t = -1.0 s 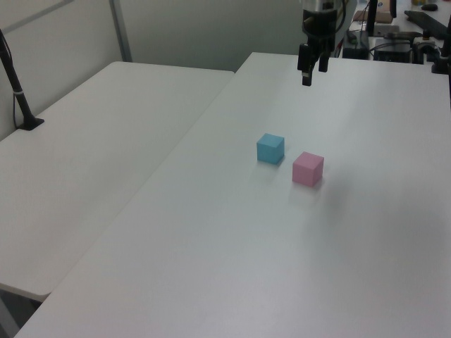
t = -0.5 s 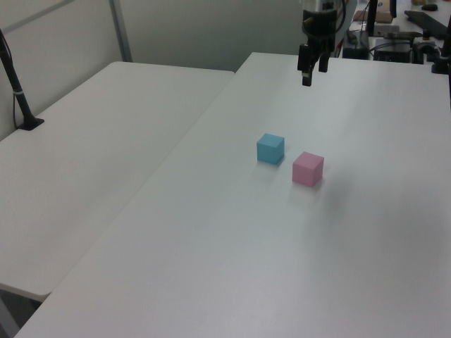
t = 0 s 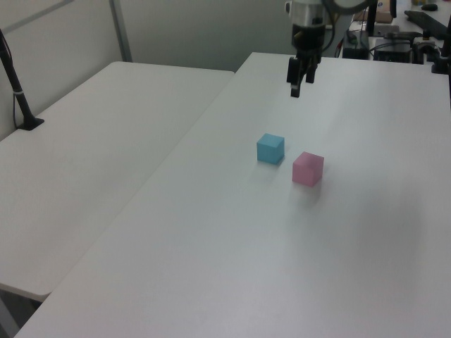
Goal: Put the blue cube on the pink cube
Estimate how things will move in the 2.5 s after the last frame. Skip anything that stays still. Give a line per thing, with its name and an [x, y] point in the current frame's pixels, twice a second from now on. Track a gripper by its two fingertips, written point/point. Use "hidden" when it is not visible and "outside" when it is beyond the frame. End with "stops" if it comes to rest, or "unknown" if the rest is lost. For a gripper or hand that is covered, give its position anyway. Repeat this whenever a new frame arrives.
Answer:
blue cube: [271, 149] [271, 149] [271, 149] [266, 142] [292, 135] [308, 140]
gripper: [309, 84]/[295, 97] [288, 120]/[274, 134] [280, 140]/[267, 155] [270, 141]/[262, 150] [291, 129]/[284, 138] [314, 137]/[308, 148]

